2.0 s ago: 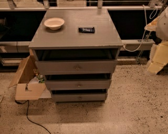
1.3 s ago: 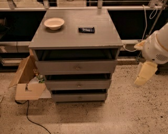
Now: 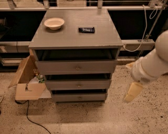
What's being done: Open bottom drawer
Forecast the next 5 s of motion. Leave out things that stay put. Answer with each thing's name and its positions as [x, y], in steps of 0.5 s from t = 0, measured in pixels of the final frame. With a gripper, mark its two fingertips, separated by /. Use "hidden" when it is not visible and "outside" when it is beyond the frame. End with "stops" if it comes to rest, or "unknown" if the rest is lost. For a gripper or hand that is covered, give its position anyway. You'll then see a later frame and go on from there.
robot gripper with yellow fingers: [126, 65]/[126, 101] [122, 79]/[119, 111] [120, 83]/[116, 114] [118, 85]/[114, 114] [116, 88]/[112, 114] [113, 91]/[110, 115] [109, 92]/[108, 115] [103, 94]/[106, 116] [100, 94]/[104, 115] [99, 94]/[104, 113] [97, 93]/[103, 111]

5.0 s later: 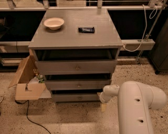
gray wooden drawer: [79, 96] [79, 96] [79, 96] [79, 96] [79, 97] [79, 100] stops
robot gripper with yellow fingers: [97, 93]/[103, 111] [96, 91]/[101, 108] [95, 90]/[98, 107] [94, 91]/[96, 107] [94, 93]/[95, 103] [95, 99]/[96, 104] [95, 100]/[96, 104] [95, 100]/[96, 104] [95, 100]/[96, 104] [93, 95]/[97, 110] [93, 96]/[97, 113]

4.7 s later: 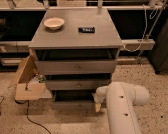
gray wooden drawer: [79, 100] [79, 100] [79, 101] [79, 103] [80, 105] [80, 104] [80, 104] [80, 105] [80, 105] [80, 108] [80, 110]
robot gripper with yellow fingers: [92, 94]/[97, 111] [93, 97]/[97, 113] [93, 100]/[96, 113] [94, 105]/[96, 112] [95, 108]/[97, 114] [95, 107]/[97, 114] [95, 105]/[98, 116] [95, 106]/[99, 123] [95, 109]/[99, 125] [96, 115]/[98, 124] [97, 118]/[99, 125]

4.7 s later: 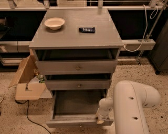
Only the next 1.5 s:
robot gripper with yellow fingers: [97, 116]/[98, 123] [97, 119]/[99, 126] [97, 115]/[101, 130] [100, 110]/[106, 130]

